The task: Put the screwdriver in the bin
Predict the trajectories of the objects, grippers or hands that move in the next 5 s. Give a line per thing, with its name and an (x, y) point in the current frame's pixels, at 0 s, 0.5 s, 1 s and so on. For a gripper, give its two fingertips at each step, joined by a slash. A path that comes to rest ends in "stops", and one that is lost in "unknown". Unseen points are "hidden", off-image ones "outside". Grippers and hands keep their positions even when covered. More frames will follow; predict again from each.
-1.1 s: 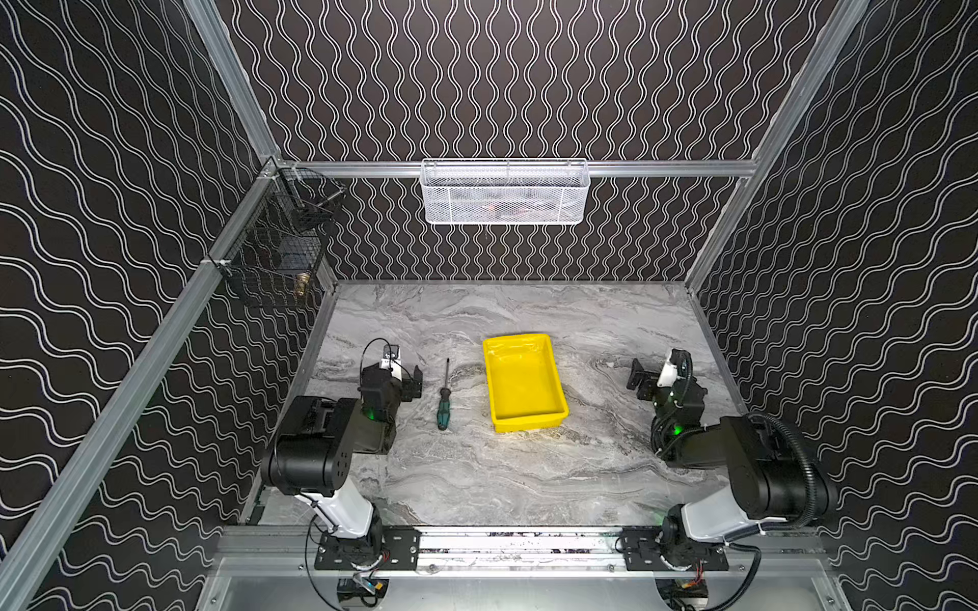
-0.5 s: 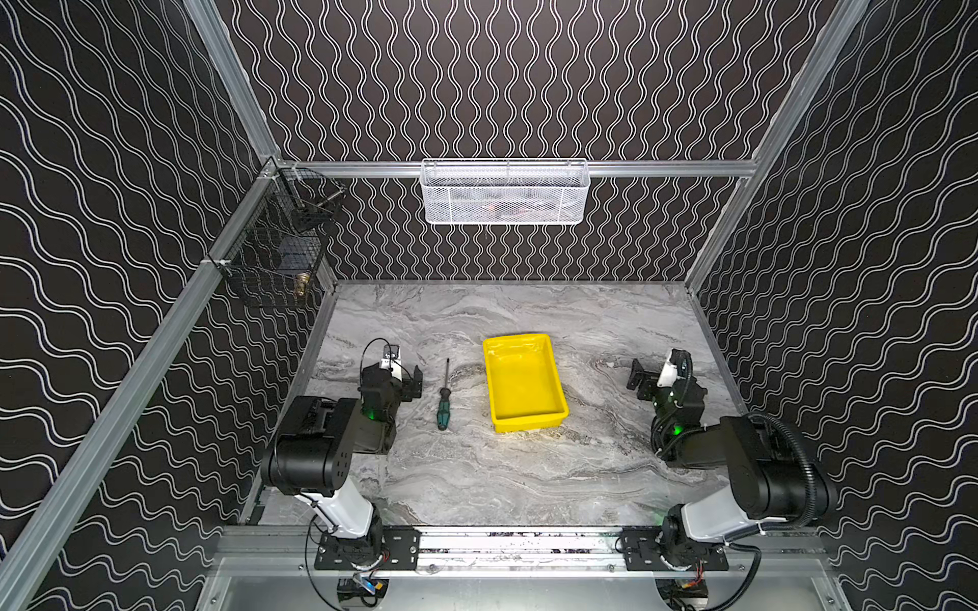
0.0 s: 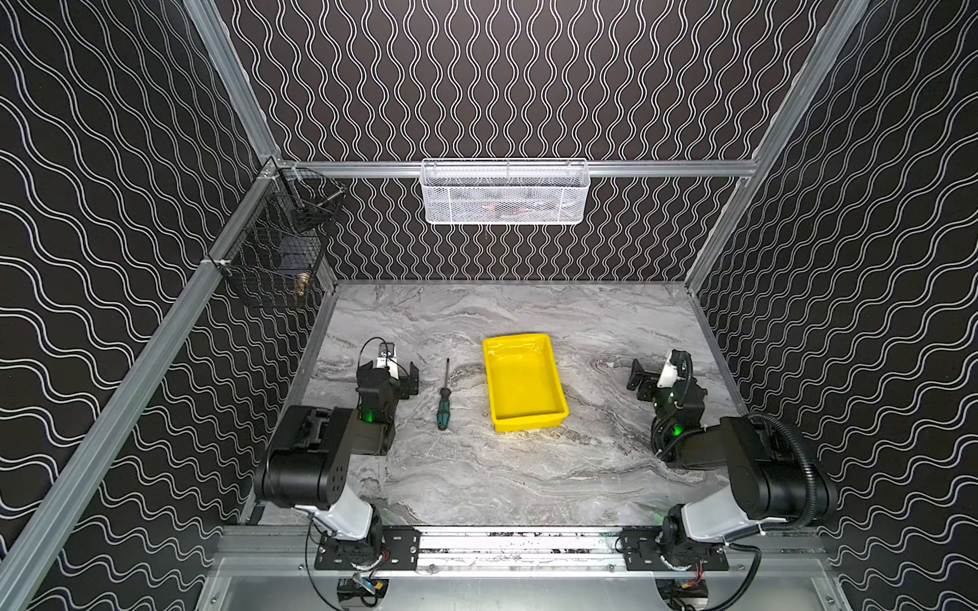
green-handled screwdriver: (445, 397) (445, 397) (445, 397) (445, 397) (445, 397) (445, 397) (445, 398) (446, 392) (455, 375) (475, 360) (523, 362)
left gripper: (368, 364)/(414, 365) (361, 332)/(408, 332) (391, 364)/(437, 364) (420, 399)/(465, 399) (428, 402)/(471, 402) (431, 404)/(468, 404) (437, 405)/(459, 405) (438, 398)/(453, 398) (447, 380)/(462, 382) (466, 365)/(481, 367) (513, 367)/(529, 370)
right gripper: (634, 362)/(677, 371) (642, 329)/(679, 344) (627, 331)/(636, 356) (614, 342)/(625, 365) (600, 349)/(615, 375) stops

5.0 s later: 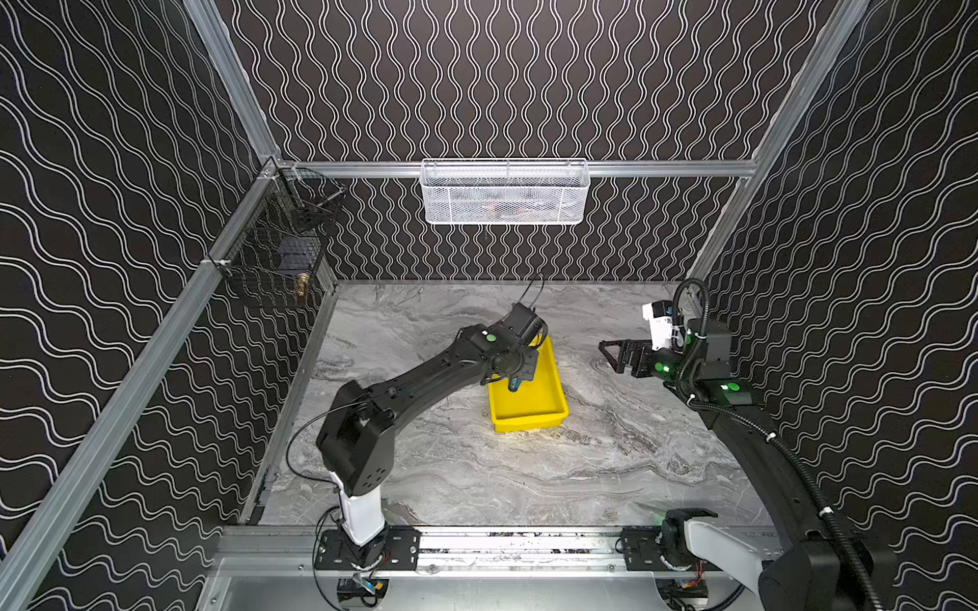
green-handled screwdriver: (523, 362) (526, 379) (530, 386) stops
left gripper: (513, 367)/(529, 370) (516, 383)/(532, 386) (518, 388)/(540, 392) (466, 330)/(510, 335) (379, 353)/(434, 357) (371, 365)/(420, 368) stops
right gripper: (599, 344)/(617, 371) (599, 345)/(619, 371) (599, 348)/(617, 374) (611, 343)/(630, 366) (624, 361)/(662, 372) (629, 365)/(672, 374) stops

